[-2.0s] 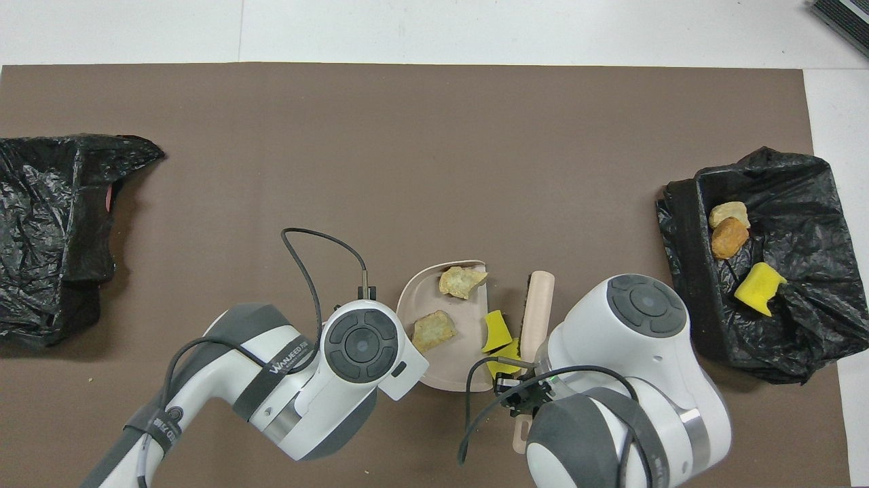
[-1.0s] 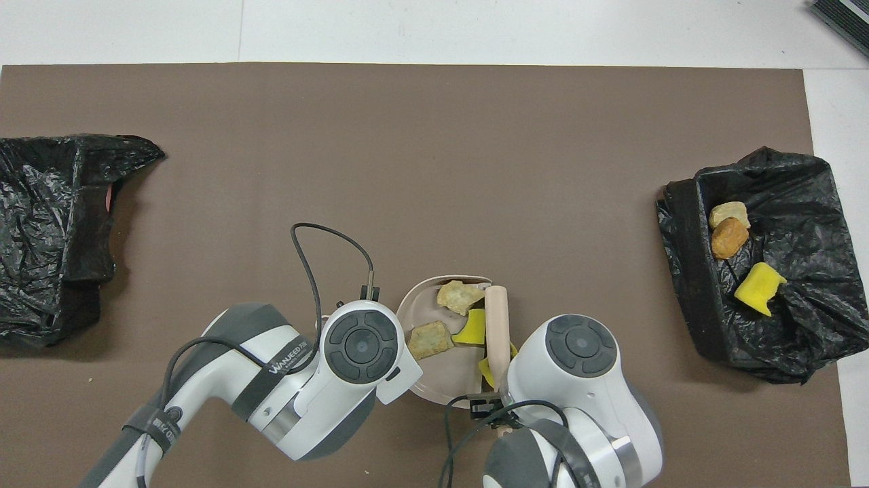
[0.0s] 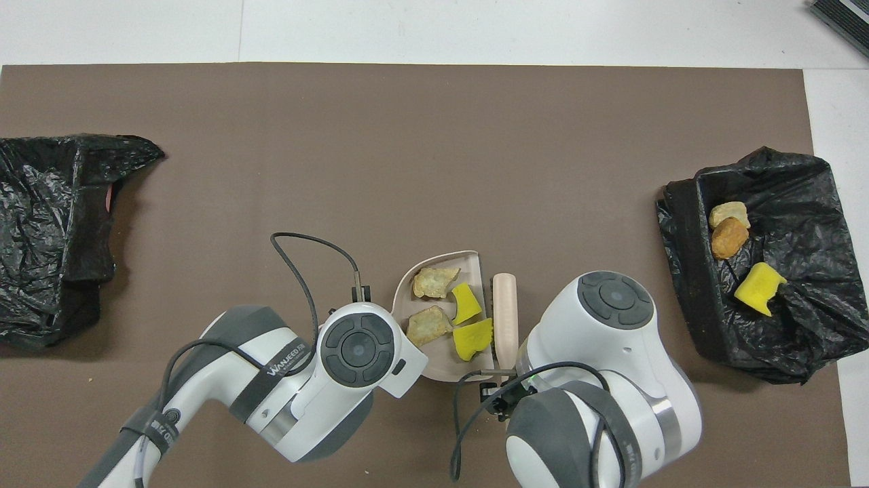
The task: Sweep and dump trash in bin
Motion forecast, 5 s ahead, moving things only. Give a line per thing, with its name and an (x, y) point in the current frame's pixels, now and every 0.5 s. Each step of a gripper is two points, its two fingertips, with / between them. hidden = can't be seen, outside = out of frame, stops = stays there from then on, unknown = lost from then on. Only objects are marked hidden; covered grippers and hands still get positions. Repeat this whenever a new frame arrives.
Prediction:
beige dustpan: (429, 320) (421, 302) (413, 291) (374, 233) (283, 195) (181, 194) (104, 214) (16, 243) hidden hidden hidden
beige hand brush: (508, 359) (542, 362) (543, 358) (498, 386) (467, 403) (458, 406) stops
irregular tan scrap: (434, 282) (420, 264) (410, 255) (367, 198) (279, 158) (188, 154) (110, 170) (5, 188) (5, 180) (6, 180) (8, 188)
blocky tan scrap: (428, 325) (417, 309) (410, 298) (371, 246) (276, 209) (173, 207) (129, 216) hidden hidden hidden (9, 224)
small yellow sponge piece: (464, 302) (452, 283) (443, 271) (400, 211) (310, 173) (215, 175) (131, 195) (11, 220) (11, 213) (21, 210) (37, 213)
large yellow sponge piece: (472, 339) (463, 317) (456, 305) (417, 245) (322, 212) (219, 218) (131, 240) (11, 267) (12, 260) stops
robot's left gripper: (366, 335)/(364, 317) (356, 324)/(353, 307) (338, 299)/(333, 283) (283, 242)/(276, 225) (181, 215)/(176, 197) (66, 220)/(65, 201) outside outside outside outside outside
robot's right gripper: (518, 415)/(503, 415) (558, 416)/(543, 417) (542, 416)/(527, 417) (492, 463)/(477, 465) (468, 464)/(453, 464) (466, 463)/(452, 463) (473, 455)/(451, 455) (511, 400)/(456, 392) (609, 325)/(542, 307) (734, 271)/(651, 250) (776, 239)/(688, 218)

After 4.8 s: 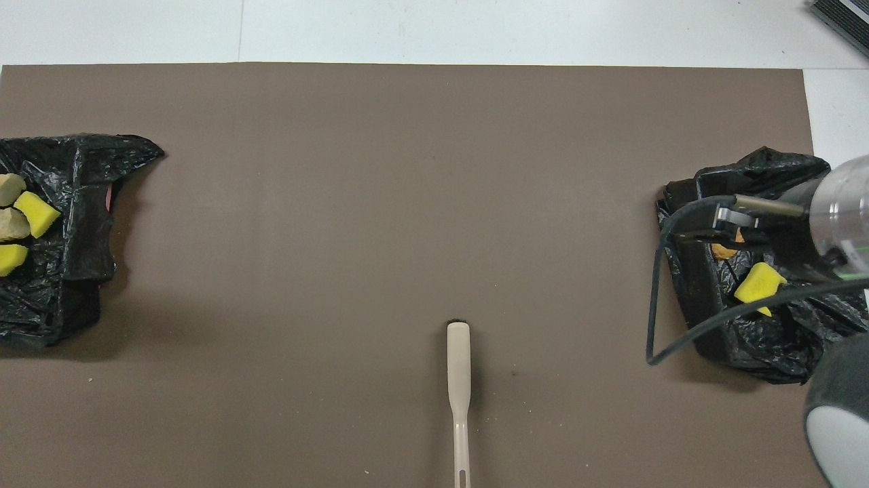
beige dustpan: hidden hidden (33, 204) (101, 183) (210, 174) (325, 167) (392, 164) (428, 173) stops
robot's left gripper: outside outside outside (39, 251)/(20, 239) (181, 242)/(160, 240) (337, 236)/(318, 238) (408, 224)/(391, 227) (442, 226)/(423, 229) (417, 185)/(366, 195) (315, 157)/(260, 164) (195, 165)/(133, 164)
robot's right gripper: (777, 250)/(689, 228) (775, 238)/(687, 216) (780, 236)/(693, 214) (796, 233)/(711, 207) (822, 229)/(736, 206) (823, 230)/(736, 214) (798, 222)/(716, 213) (788, 221)/(708, 212) (790, 221)/(710, 212) (790, 221)/(710, 212) (797, 221)/(717, 210)

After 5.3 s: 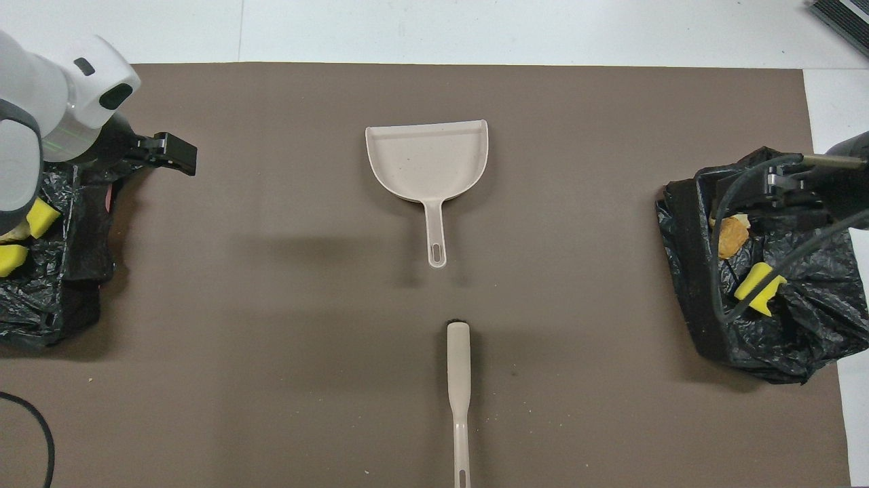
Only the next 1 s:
robot's left gripper: (165, 180)/(99, 178) (138, 211)/(65, 209) (121, 230)/(46, 225)

